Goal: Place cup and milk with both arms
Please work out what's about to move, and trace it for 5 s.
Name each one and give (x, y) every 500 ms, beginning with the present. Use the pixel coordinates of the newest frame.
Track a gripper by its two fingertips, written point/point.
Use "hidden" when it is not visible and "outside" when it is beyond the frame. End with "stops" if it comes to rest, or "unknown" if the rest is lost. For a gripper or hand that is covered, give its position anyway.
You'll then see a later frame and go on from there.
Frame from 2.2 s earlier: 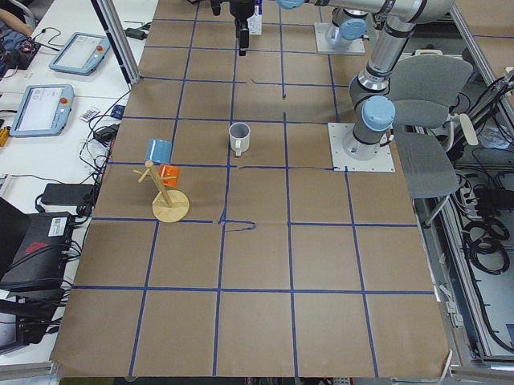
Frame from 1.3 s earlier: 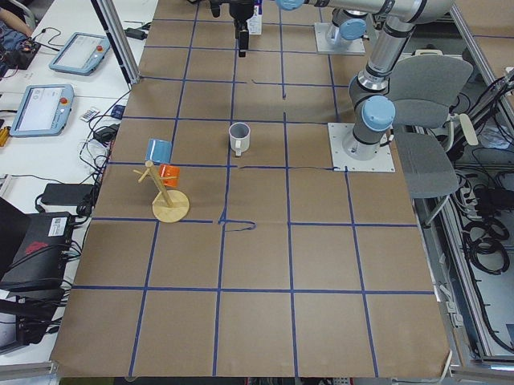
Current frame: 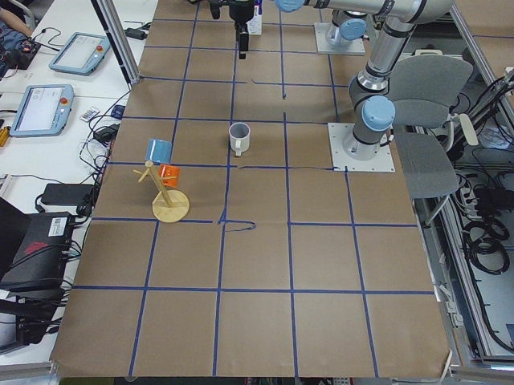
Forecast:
white mug: (239, 138) (239, 138) (239, 138) (239, 138) (239, 138) (239, 138) (242, 128) (246, 108) (250, 89) (260, 76) (267, 73)
robot's left gripper: (243, 60)/(239, 44) (233, 82)/(233, 66) (229, 129)/(232, 113) (231, 136)/(234, 120) (232, 132)/(233, 116) (241, 133)/(241, 119) (242, 129)/(242, 126) (237, 115)/(237, 114) (244, 83)/(244, 82) (262, 66)/(261, 65) (266, 65)/(266, 64)

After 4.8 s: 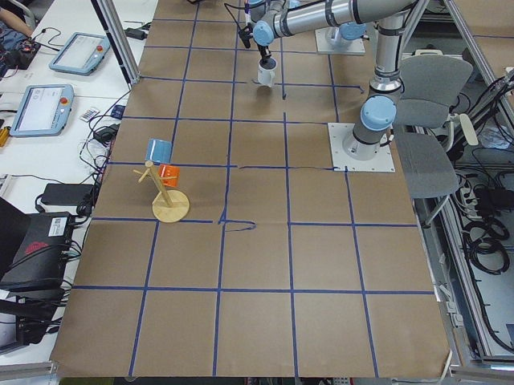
blue and white milk carton: (254, 16) (254, 16) (254, 16) (254, 16) (254, 16) (254, 16) (254, 16) (252, 14) (250, 11) (250, 20) (255, 37)
robot's left gripper: (265, 64)/(265, 63) (267, 66)/(264, 62) (259, 60)/(251, 47) (247, 52)/(243, 36) (240, 54)/(240, 36) (243, 57)/(243, 40) stops
robot's right gripper: outside outside outside outside outside (248, 4)/outside (254, 12)/(253, 3) (255, 10)/(254, 6) (251, 2)/outside (251, 15)/(251, 12) (256, 34)/(256, 31)

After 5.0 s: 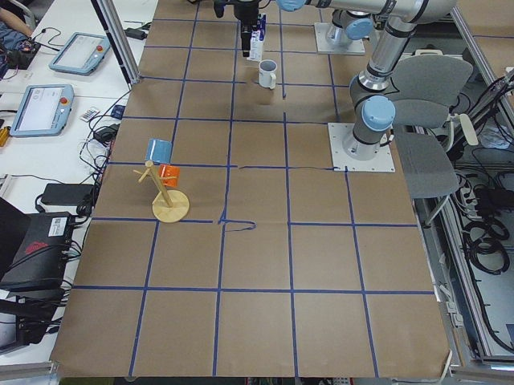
blue and white milk carton: (255, 38) (258, 47) (260, 51) (262, 51) stops
robot's right gripper: (256, 35)/(257, 32) (260, 45)/(260, 42) (262, 46)/(262, 43) (264, 47)/(264, 44) (267, 49)/(267, 45) (260, 43)/(260, 33) (240, 3)/outside outside outside stops

